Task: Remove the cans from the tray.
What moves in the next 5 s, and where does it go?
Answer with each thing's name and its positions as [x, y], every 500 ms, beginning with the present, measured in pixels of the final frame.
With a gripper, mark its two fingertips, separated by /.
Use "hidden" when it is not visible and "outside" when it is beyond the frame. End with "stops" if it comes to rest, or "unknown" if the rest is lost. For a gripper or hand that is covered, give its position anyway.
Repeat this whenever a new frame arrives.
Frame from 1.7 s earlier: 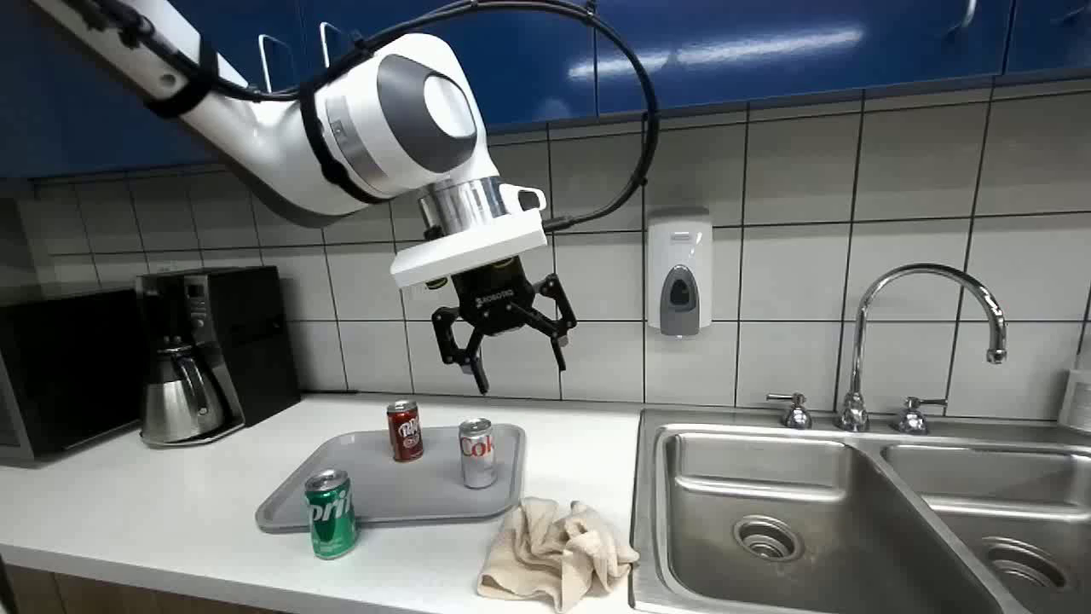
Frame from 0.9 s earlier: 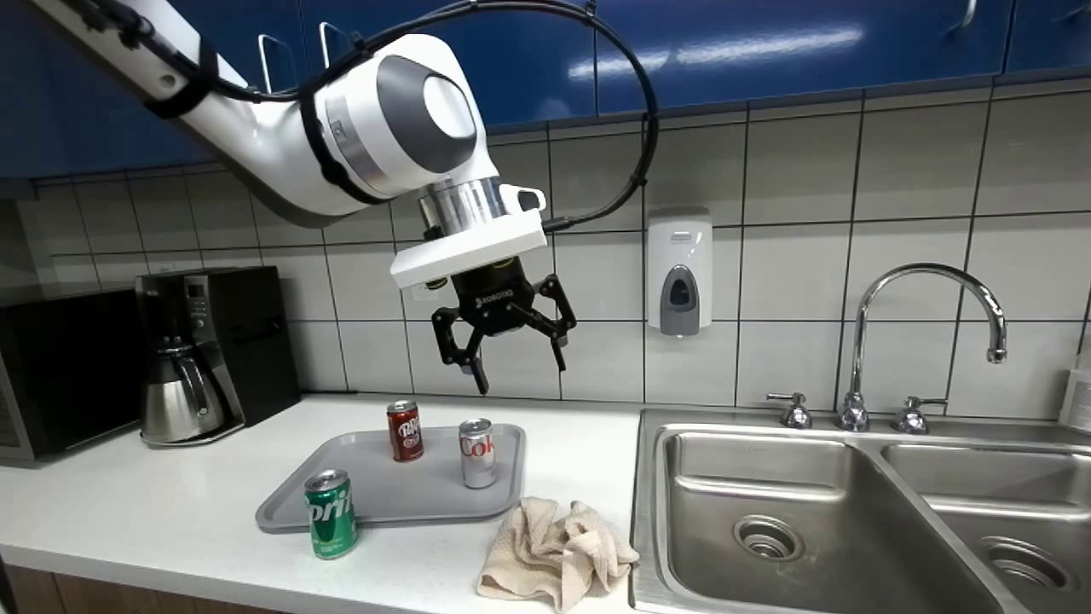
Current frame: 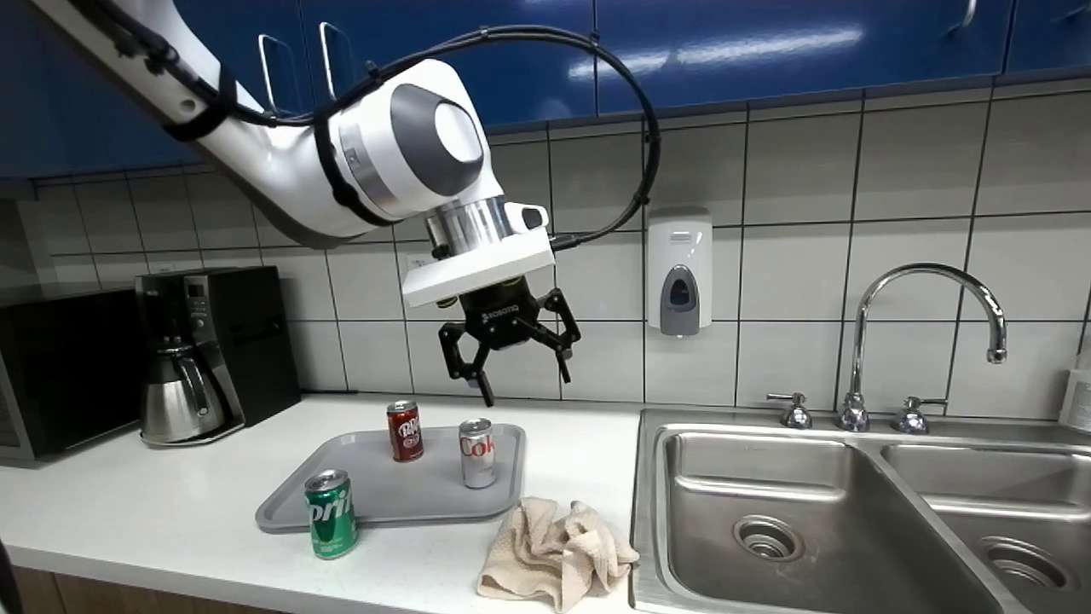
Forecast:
gripper: [565, 380]/[495, 403] [558, 400]/[489, 421] [527, 423]/[459, 439] [507, 441]/[442, 456] [501, 443]/[440, 459] [501, 444]/[444, 458] [500, 444]/[446, 452] [507, 441]/[454, 449] [501, 440]/[450, 448] [499, 444]/[458, 450] [497, 446]/[464, 451]

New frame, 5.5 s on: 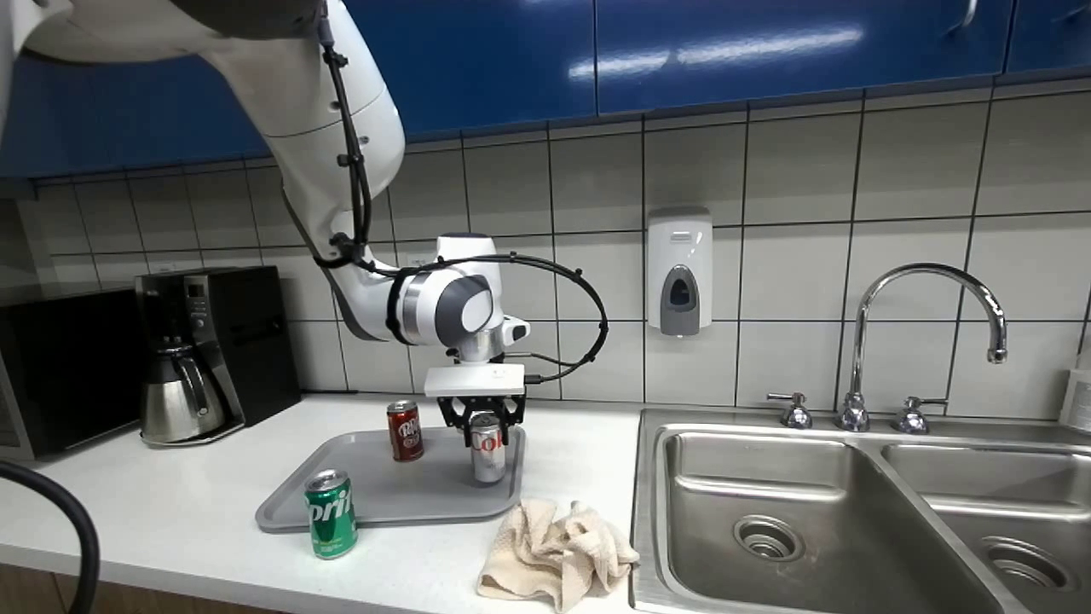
silver Diet Coke can: [488, 447] [498, 439] [508, 432] [533, 432] [551, 438] [563, 445] [569, 450] [570, 453] stops
gripper: [505, 442]/[471, 445] [512, 432]/[477, 434] [525, 427]/[489, 428] [551, 429]/[515, 429] [571, 435]/[534, 435] [582, 442]/[546, 442] [588, 444]/[552, 446] [590, 449]/[555, 452] [591, 448]/[555, 451] [600, 439]/[548, 443] [602, 421]/[550, 426]

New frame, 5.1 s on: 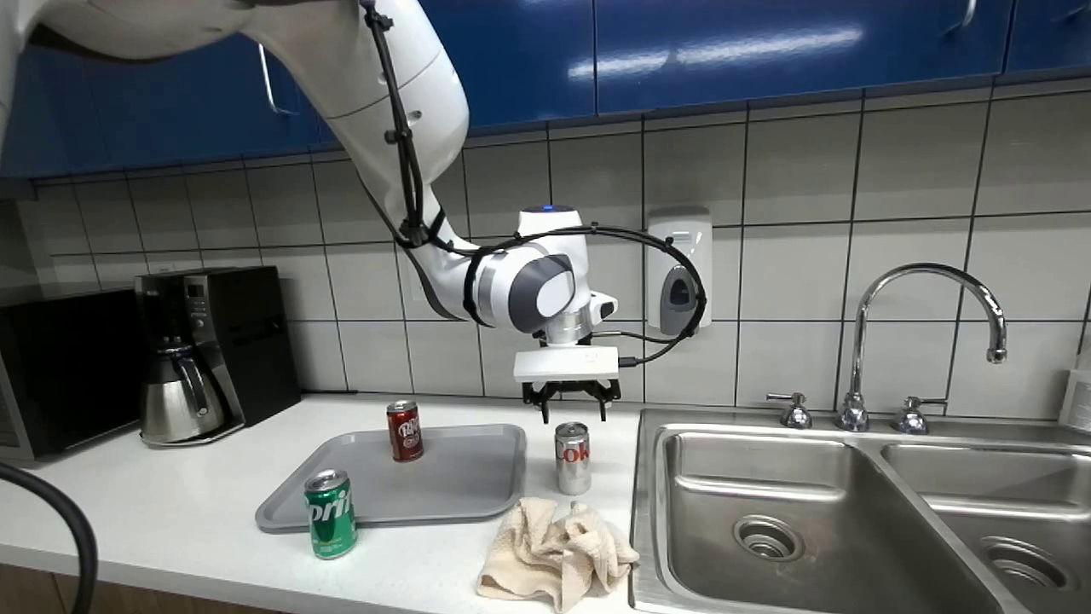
gripper: [602, 418]/[549, 423] [588, 405]/[535, 410] [559, 398]/[505, 405] [526, 396]/[472, 405] [525, 397]/[472, 405] [518, 404]/[465, 413] [498, 404]/[445, 413] [479, 401]/[427, 411] [463, 405]/[412, 415] [452, 409]/[403, 422] [444, 414]/[395, 428]

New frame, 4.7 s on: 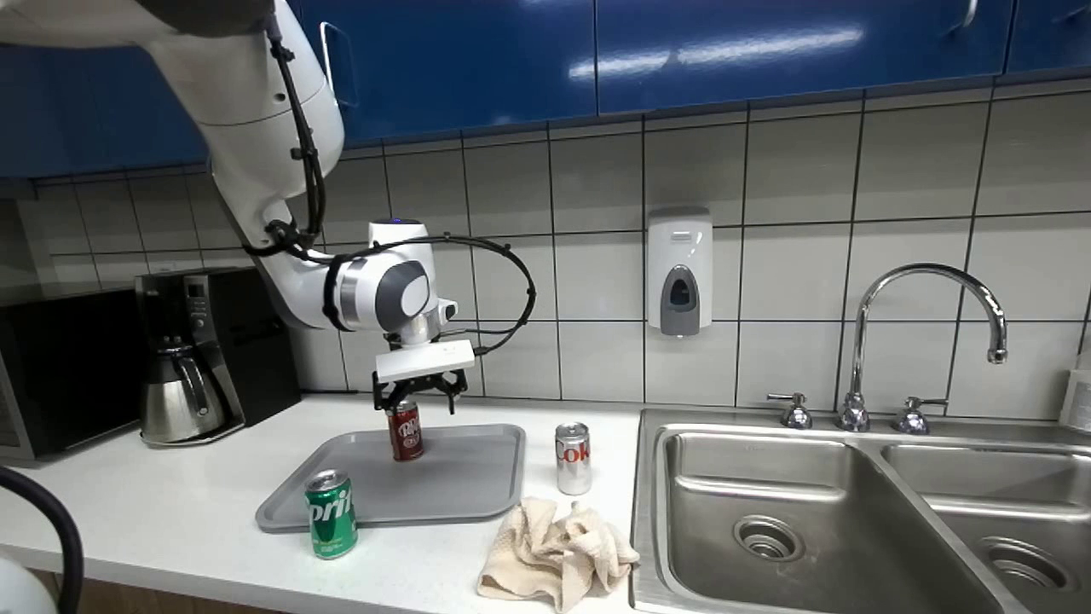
gripper: [449, 411]/[400, 425] [440, 414]/[392, 429] [428, 414]/[380, 427] [425, 416]/[376, 429] [425, 415]/[377, 427] [427, 415]/[380, 427] [426, 417]/[380, 428] [426, 417]/[381, 428] [420, 422]/[389, 430] stops

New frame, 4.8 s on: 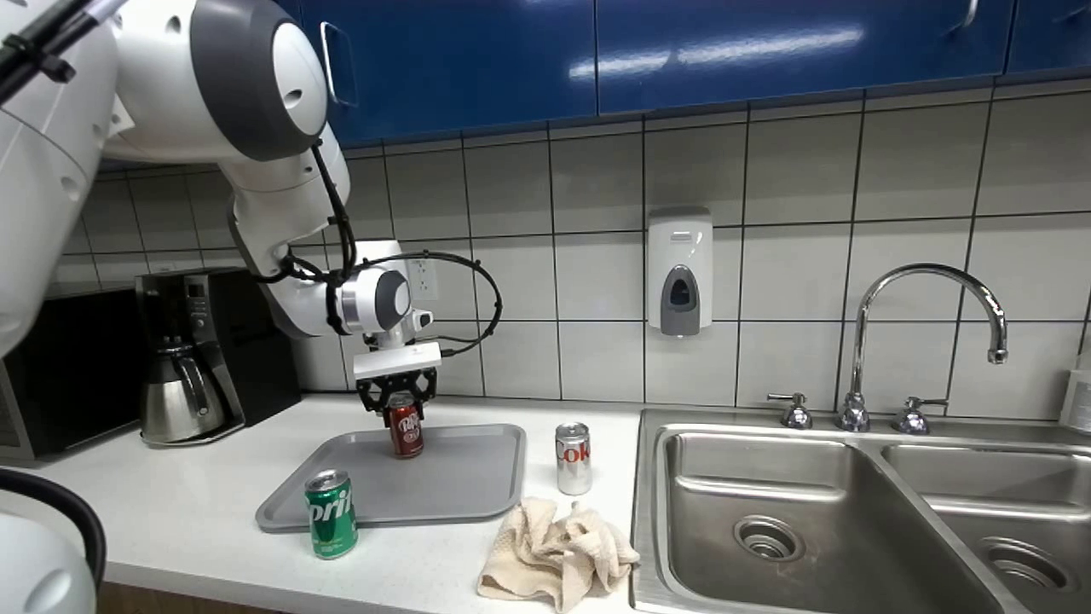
red Dr Pepper can: [404, 425] [404, 418] [404, 418] [406, 417] [433, 408] [449, 406] [466, 405] [482, 404] [497, 400] [512, 398] [523, 400]
gripper: [420, 417]/[390, 425] [420, 412]/[390, 419] [420, 411]/[390, 419] [421, 410]/[391, 418] [447, 402]/[417, 409] [462, 399]/[433, 406] [481, 398]/[452, 405] [497, 397]/[467, 404] [512, 393]/[483, 399] [526, 392]/[497, 398] [538, 396]/[509, 401]

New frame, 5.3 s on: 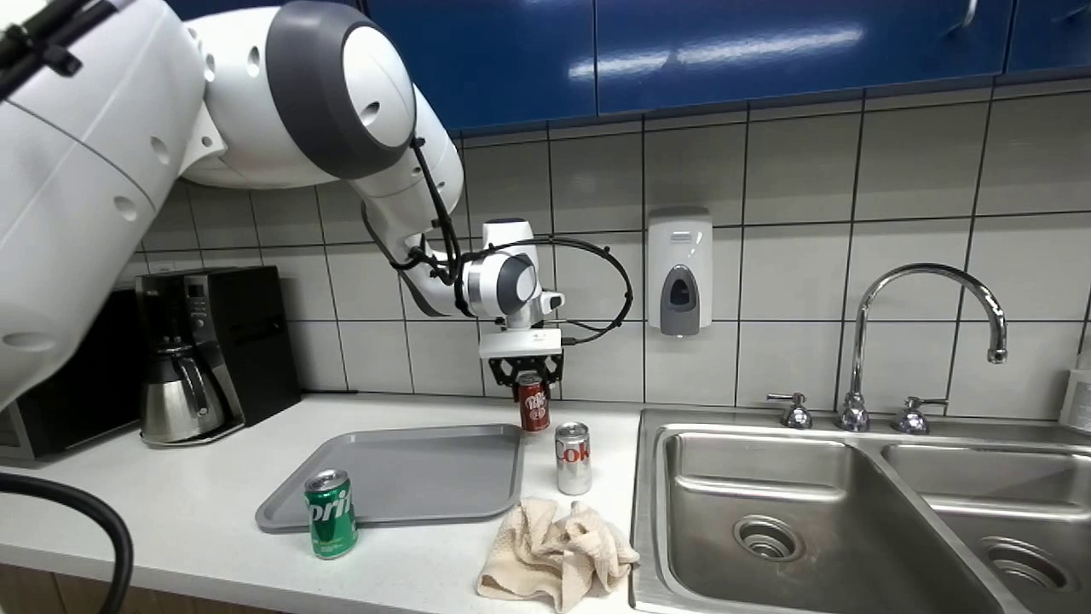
red Dr Pepper can: [532, 401] [542, 403] [547, 406] [547, 410] stops
gripper: [548, 398]/[519, 401] [561, 401]/[532, 402] [564, 402]/[536, 403] [565, 408]/[536, 408] [564, 409]/[536, 410] [565, 412]/[536, 412] [572, 403]/[529, 404] [572, 396]/[530, 397] [568, 393]/[525, 394] [561, 397]/[516, 400] [553, 403]/[506, 408]

